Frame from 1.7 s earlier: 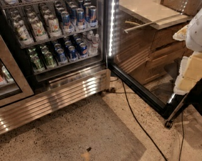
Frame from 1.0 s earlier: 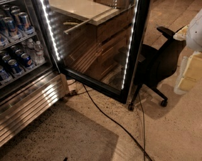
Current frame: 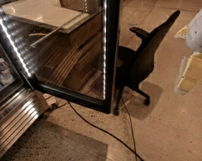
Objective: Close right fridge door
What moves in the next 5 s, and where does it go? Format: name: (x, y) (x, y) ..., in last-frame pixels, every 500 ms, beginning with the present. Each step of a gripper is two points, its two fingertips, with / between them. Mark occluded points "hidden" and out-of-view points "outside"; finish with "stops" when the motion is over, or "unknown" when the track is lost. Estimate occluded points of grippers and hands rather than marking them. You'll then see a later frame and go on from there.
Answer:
robot gripper: (179, 92)/(175, 37) (178, 77)/(177, 25) (178, 61)/(179, 14) (176, 50)/(179, 5) (171, 52)/(175, 8) (160, 63)/(161, 25) (155, 66)/(155, 32) (154, 65)/(153, 33) (152, 64)/(151, 35) (150, 57)/(149, 45) (150, 53)/(149, 48)

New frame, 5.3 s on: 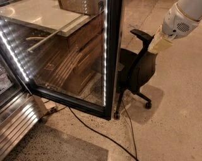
steel-framed glass fridge door: (65, 52) (85, 53) (105, 55) (122, 56) (135, 56) (126, 51) (133, 53) (131, 58) (122, 58) (118, 58) (114, 58)

